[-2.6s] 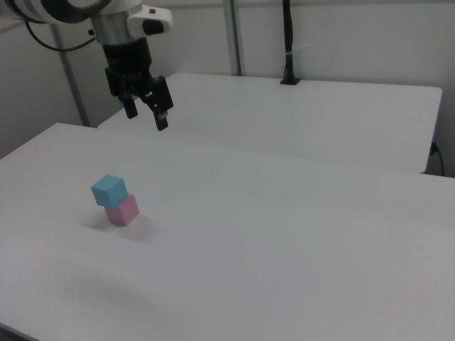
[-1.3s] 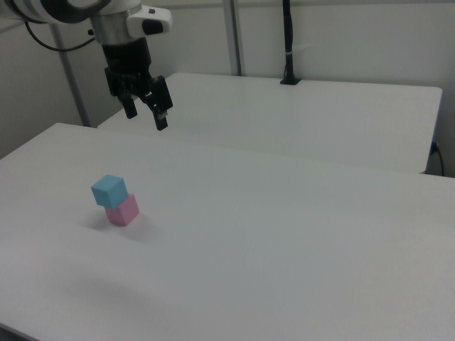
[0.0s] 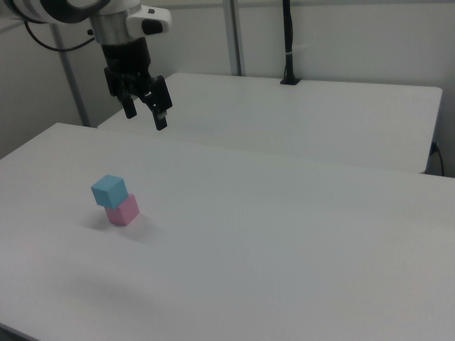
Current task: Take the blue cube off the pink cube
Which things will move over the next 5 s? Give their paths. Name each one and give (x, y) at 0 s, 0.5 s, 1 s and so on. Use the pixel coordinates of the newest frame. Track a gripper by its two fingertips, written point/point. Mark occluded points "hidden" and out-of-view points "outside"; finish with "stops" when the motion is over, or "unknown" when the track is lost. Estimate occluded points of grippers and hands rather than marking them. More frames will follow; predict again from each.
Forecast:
blue cube: (109, 192) (109, 192) (109, 192) (109, 192) (109, 192) (109, 192) (109, 192) (109, 192) (109, 192) (112, 189) (127, 175)
gripper: (161, 128)/(133, 117) (161, 128)/(133, 118) (161, 128)/(133, 118) (160, 129)/(131, 119) (157, 133)/(122, 128) (121, 150)/(89, 143) (112, 166)/(85, 158) (110, 181)/(88, 173) (116, 190)/(95, 183) (110, 193)/(96, 189) (127, 178)/(116, 174)

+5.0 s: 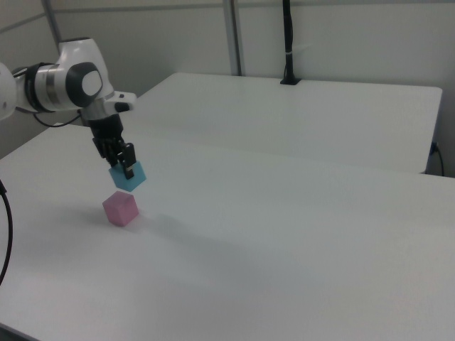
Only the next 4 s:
blue cube: (127, 175) (148, 184) (169, 194) (186, 202) (186, 205) (187, 208) stops
gripper: (129, 177)/(117, 173) (171, 181)/(157, 177) (188, 199)/(173, 196) (193, 203)/(173, 198) (196, 196)/(171, 189) (186, 151)/(162, 145) (157, 133)/(133, 124) (165, 132)/(134, 126) (166, 131)/(134, 126)

